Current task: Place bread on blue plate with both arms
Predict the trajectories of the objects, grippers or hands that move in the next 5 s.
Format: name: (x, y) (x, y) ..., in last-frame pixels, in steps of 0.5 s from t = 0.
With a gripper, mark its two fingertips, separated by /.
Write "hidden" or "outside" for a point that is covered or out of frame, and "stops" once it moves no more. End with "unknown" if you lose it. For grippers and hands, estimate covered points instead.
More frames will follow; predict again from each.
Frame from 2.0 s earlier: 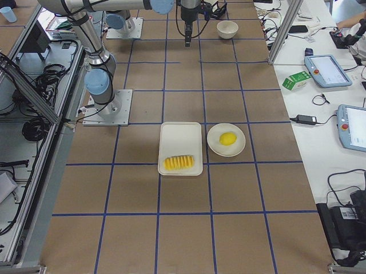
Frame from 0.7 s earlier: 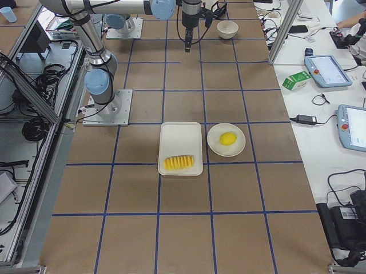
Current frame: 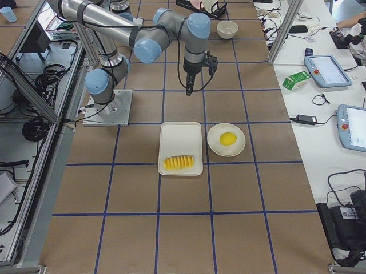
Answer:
ridged yellow bread: (179, 163) (179, 163) (179, 163) (179, 163) (179, 163) (181, 159) (188, 145) (196, 130) (203, 116) (205, 107) (207, 98)
robot's right gripper: (190, 82)/(188, 96) (180, 116)/(179, 132) (180, 144)/(179, 161) (180, 153)/(180, 169) (180, 155)/(180, 171) (179, 156)/(179, 170) (178, 160)/(178, 164) (192, 142)/(192, 145) (204, 115)/(204, 117) (208, 102)/(208, 103) (209, 98)/(209, 100)

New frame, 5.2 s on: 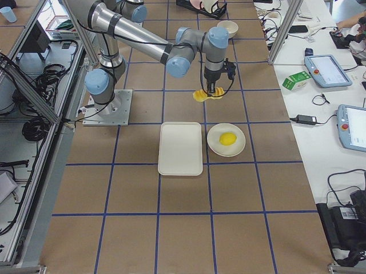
ridged yellow bread: (208, 94) (206, 80) (204, 71) (202, 65) stops
blue plate: hidden hidden hidden hidden hidden hidden hidden hidden (212, 18) (211, 32) (209, 45)
robot's left gripper: outside outside outside outside outside outside outside outside (207, 13)/(207, 13) (207, 34)/(207, 34) (208, 47)/(208, 47)
robot's right gripper: (209, 94)/(209, 96) (207, 79)/(207, 81) (205, 68)/(205, 70) (202, 61)/(201, 63) (202, 62)/(201, 63) (201, 63)/(201, 64) (202, 64)/(202, 66) stops

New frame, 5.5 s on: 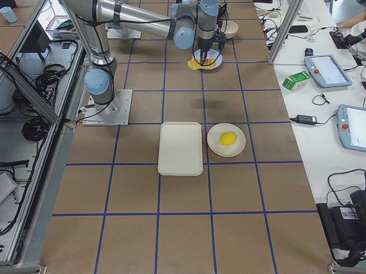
ridged yellow bread: (202, 64) (206, 58) (210, 51) (209, 53) (208, 55) (207, 57) (207, 58) stops
robot's left gripper: (208, 50)/(208, 50) (211, 40)/(212, 43) (213, 23)/(215, 25) (204, 3)/(207, 8) outside outside outside stops
robot's right gripper: (203, 64)/(202, 65) (208, 61)/(207, 62) (210, 51)/(210, 53) (209, 49)/(209, 51) (208, 53)/(208, 55) (207, 57)/(207, 58) (206, 57)/(206, 59) (207, 51)/(206, 60) (209, 48)/(208, 57) (211, 43)/(210, 53) (207, 39)/(205, 50)

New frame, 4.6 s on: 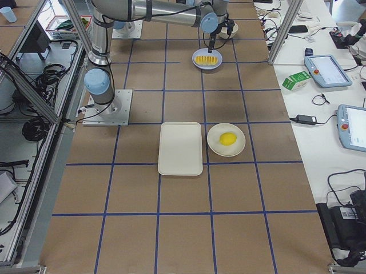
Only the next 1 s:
robot's right gripper: (211, 42)/(210, 52) (204, 37)/(202, 49) (200, 36)/(197, 48)

